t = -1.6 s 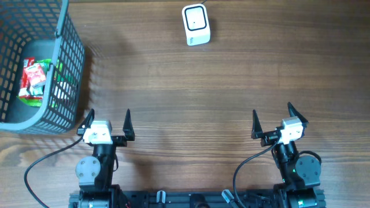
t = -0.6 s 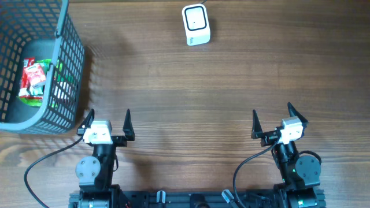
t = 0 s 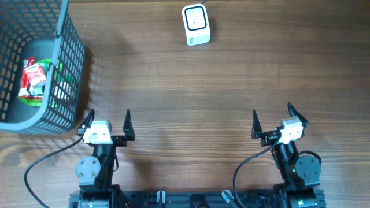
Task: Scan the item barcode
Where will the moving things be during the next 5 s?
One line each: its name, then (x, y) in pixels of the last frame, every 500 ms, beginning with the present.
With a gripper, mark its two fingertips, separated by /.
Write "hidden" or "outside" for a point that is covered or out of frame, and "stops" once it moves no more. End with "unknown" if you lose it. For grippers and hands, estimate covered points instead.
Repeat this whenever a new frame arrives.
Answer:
green-lidded jar: (62, 90) (62, 90) (62, 90) (62, 90) (62, 90) (62, 90) (62, 90) (62, 90) hidden hidden (75, 56)
left gripper: (92, 109)/(128, 109) (93, 109)/(128, 109) (94, 109)/(128, 109) (103, 107)/(133, 112) (103, 26)/(104, 53) (28, 61)/(30, 74) (43, 72)/(42, 91) (47, 78)/(44, 96) (49, 80)/(46, 97) (25, 59)/(35, 66) (77, 57)/(88, 64)

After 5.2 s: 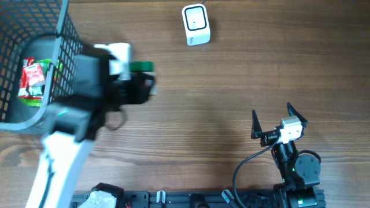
green-lidded jar: (143, 79) (201, 103) (221, 106) (218, 103) stops
teal packet: (38, 81) (38, 81) (38, 81) (38, 81) hidden hidden (38, 82) (37, 83) hidden hidden (49, 56)
green snack bag: (45, 84) (45, 84) (45, 84) (45, 84) (45, 84) (45, 84) (45, 84) (45, 84) (50, 84) (56, 85) (59, 86)
left gripper: (154, 76)/(153, 92) (209, 96)/(206, 114) (229, 99)/(225, 117) (230, 97)/(226, 116) (149, 22)/(148, 41) (90, 25)/(92, 43) (43, 52)/(47, 69) (39, 62)/(41, 79) (42, 67)/(43, 84) (37, 60)/(38, 76) (58, 53)/(58, 67)

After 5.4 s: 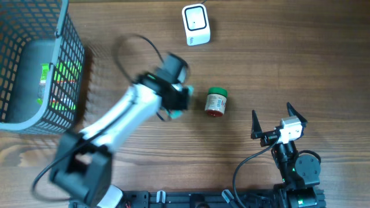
teal packet: (181, 102) (191, 118) (195, 117) stops
small pink packet: hidden (198, 122) (210, 142) stops
green snack bag: (59, 86) (59, 86) (59, 86) (59, 86) (59, 86) (36, 66) (34, 52) (114, 88) (162, 110) stops
left gripper: (190, 92)/(186, 109) (205, 103)/(202, 120) (195, 89)/(190, 106) (140, 50)/(137, 70) (36, 62)/(31, 86) (44, 75)/(45, 95) outside outside (153, 83)/(161, 101) (153, 80)/(159, 99) (165, 88)/(168, 107)

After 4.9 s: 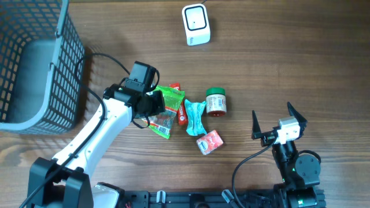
green-lidded jar: (216, 102) (216, 102) (216, 102) (216, 102) (216, 103) (226, 88) (240, 68) (240, 70) (234, 81) (233, 86) (232, 89)
left gripper: (161, 92)/(164, 111) (163, 79)/(168, 99) (139, 73)/(146, 91) stops
right gripper: (253, 110)/(288, 102) (249, 101)/(281, 97) (241, 75)/(272, 76) (214, 86)/(239, 87) (207, 97)/(230, 95) (216, 87)/(238, 86) (230, 69)/(251, 71) (229, 72)/(250, 74) (223, 83)/(245, 84) (221, 87)/(243, 87) (221, 88)/(243, 87)

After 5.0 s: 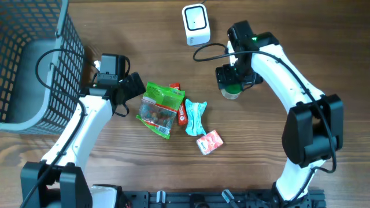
green-lidded jar: (232, 90) (231, 83) (229, 74) hidden hidden hidden hidden (286, 93) (290, 90) (291, 89) hidden
teal packet: (195, 117) (195, 117) (195, 117) (195, 117) (195, 117) (195, 117) (195, 117) (195, 117) (195, 117) (199, 111) (223, 99)
left gripper: (137, 72)/(145, 91) (137, 72)/(145, 91) (137, 72)/(145, 91) (137, 72)/(145, 91) (137, 72)/(145, 91) (137, 72)/(145, 91) (137, 72)/(145, 91) (137, 72)/(145, 91) (137, 72)/(145, 91) (137, 72)/(145, 91) (148, 68)/(155, 86)
right gripper: (221, 88)/(243, 87) (221, 84)/(241, 82) (220, 76)/(239, 74) (203, 22)/(206, 36) (190, 3)/(194, 15) (195, 2)/(200, 12) (236, 46)/(247, 55) (265, 93)/(281, 101) (212, 101)/(216, 113) (205, 98)/(206, 112) (229, 90)/(228, 101)

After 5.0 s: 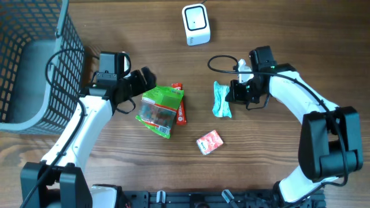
teal packet: (223, 99) (221, 101) (225, 101) (224, 102) (227, 103) (224, 100) (221, 98) (221, 95) (221, 92) stops
left gripper: (148, 68)/(155, 86) (214, 93)/(214, 96) (218, 95)/(217, 98) (222, 102)/(222, 106) (221, 99)/(221, 103) (217, 96)/(217, 101) (212, 93)/(212, 98) (211, 90)/(211, 95) (210, 80)/(210, 86) (211, 86)/(211, 92) (216, 90)/(216, 96)
right gripper: (229, 90)/(228, 101) (225, 94)/(223, 102) (230, 85)/(228, 91) (230, 96)/(228, 101) (232, 103)/(230, 108) (227, 101)/(225, 106) (223, 100)/(221, 104) (223, 97)/(221, 101) (226, 92)/(224, 96) (226, 93)/(225, 97) (228, 76)/(229, 81)

